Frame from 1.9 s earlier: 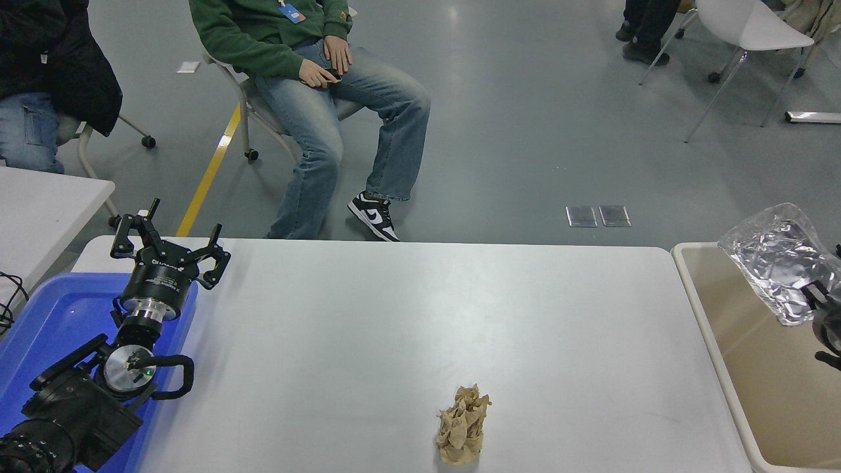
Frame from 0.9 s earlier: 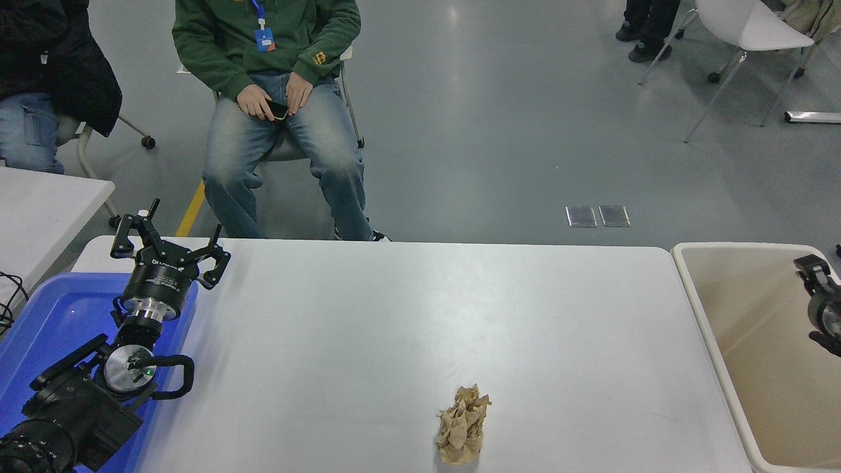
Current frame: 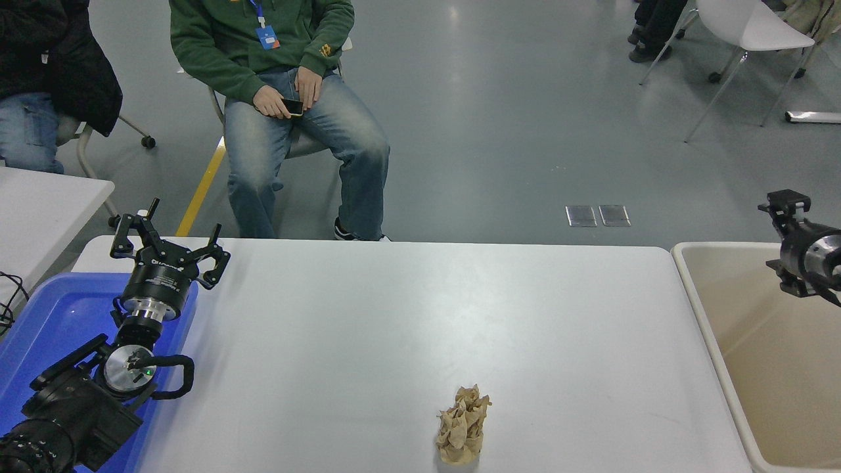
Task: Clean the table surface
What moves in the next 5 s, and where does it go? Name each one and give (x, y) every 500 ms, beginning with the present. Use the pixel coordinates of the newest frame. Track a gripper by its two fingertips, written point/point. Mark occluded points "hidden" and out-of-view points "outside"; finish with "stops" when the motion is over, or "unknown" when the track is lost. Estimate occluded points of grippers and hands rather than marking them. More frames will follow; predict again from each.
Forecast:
robot's right gripper: (765, 197)/(769, 248) (701, 160)/(701, 212) (637, 148)/(636, 199) (598, 153)/(593, 204) (574, 164)/(568, 215) (557, 168)/(550, 219) (553, 166)/(545, 217) (555, 175)/(549, 225) (548, 194)/(550, 239) (573, 169)/(558, 218) (593, 161)/(563, 207)

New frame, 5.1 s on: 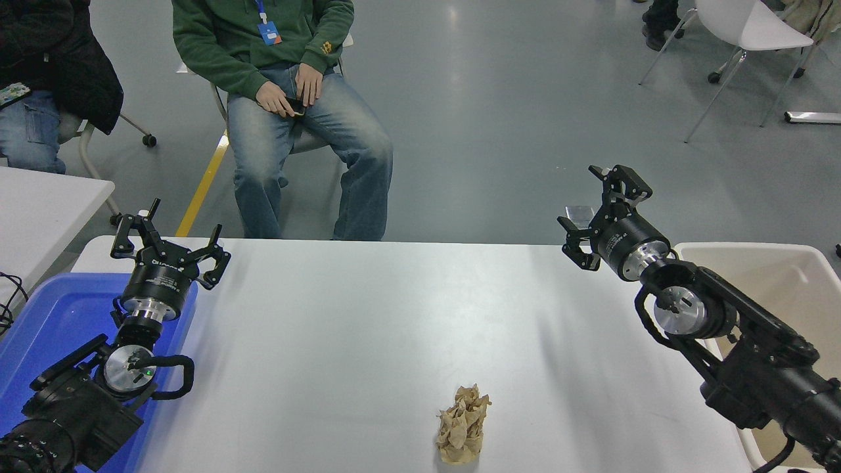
robot's right gripper: (596, 161)/(564, 207) (596, 163)/(565, 208) (588, 163)/(561, 208) (585, 165)/(559, 210) (580, 157)/(563, 204) (558, 165)/(556, 212) (564, 177)/(564, 224) (547, 252)/(564, 288) (514, 330)/(544, 358) (478, 384)/(515, 407) (459, 411)/(499, 429)

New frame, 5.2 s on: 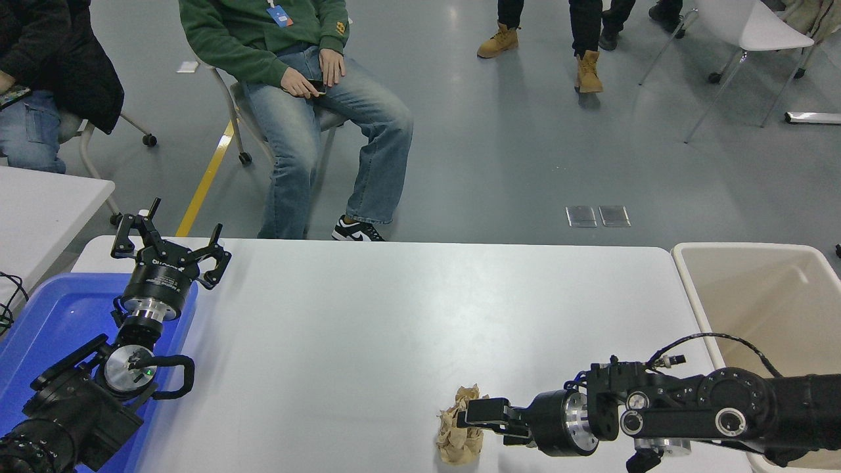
crumpled brown paper: (463, 426) (461, 425) (450, 427) (449, 431) (468, 402) (502, 334) (539, 264) (566, 223) (573, 217) (585, 214) (653, 206)
robot's right gripper: (450, 425)/(491, 441) (438, 422)/(480, 435) (438, 426)/(445, 427) (445, 437)/(445, 437) (462, 410)/(462, 410) (499, 335)/(499, 335) (542, 249)/(542, 249) (572, 211)/(572, 211) (576, 206)/(576, 206) (579, 209)/(579, 209) (656, 192)/(656, 192)

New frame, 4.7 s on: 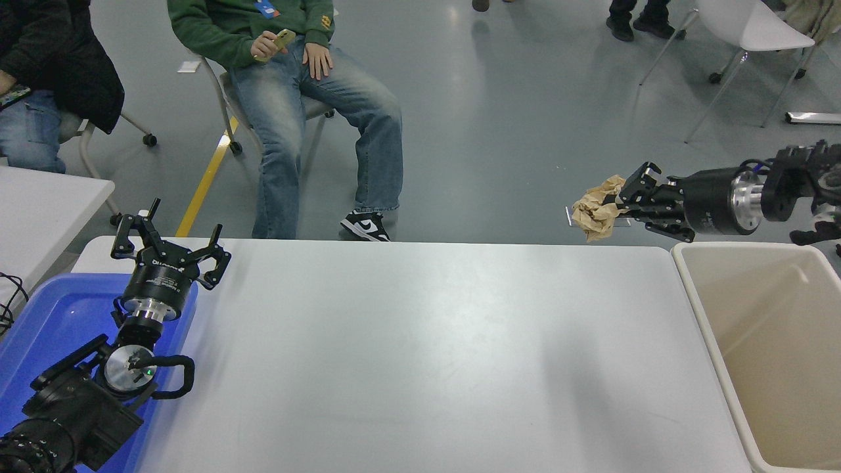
crumpled brown paper: (598, 209) (690, 204) (764, 242) (786, 275) (790, 278) (783, 280) hidden hidden hidden hidden hidden
robot's right gripper: (601, 200)/(601, 200) (703, 196)/(703, 196) (779, 231)/(779, 231) (797, 266)/(797, 266) (796, 265)/(796, 265) (775, 250)/(807, 293) (777, 249)/(806, 293) (786, 236)/(804, 283) (766, 174)/(756, 226) (705, 114)/(675, 166) (621, 122)/(581, 168)

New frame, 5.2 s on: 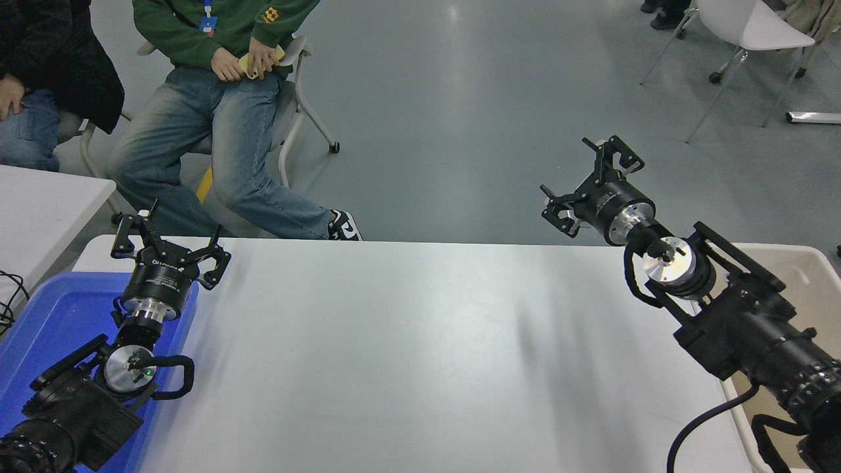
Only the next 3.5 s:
robot's right gripper: (587, 135)/(547, 177) (566, 138)/(519, 175) (563, 167)/(516, 200) (570, 188)/(522, 218) (578, 196)/(529, 225) (581, 189)/(535, 222) (576, 184)/(536, 221) unknown

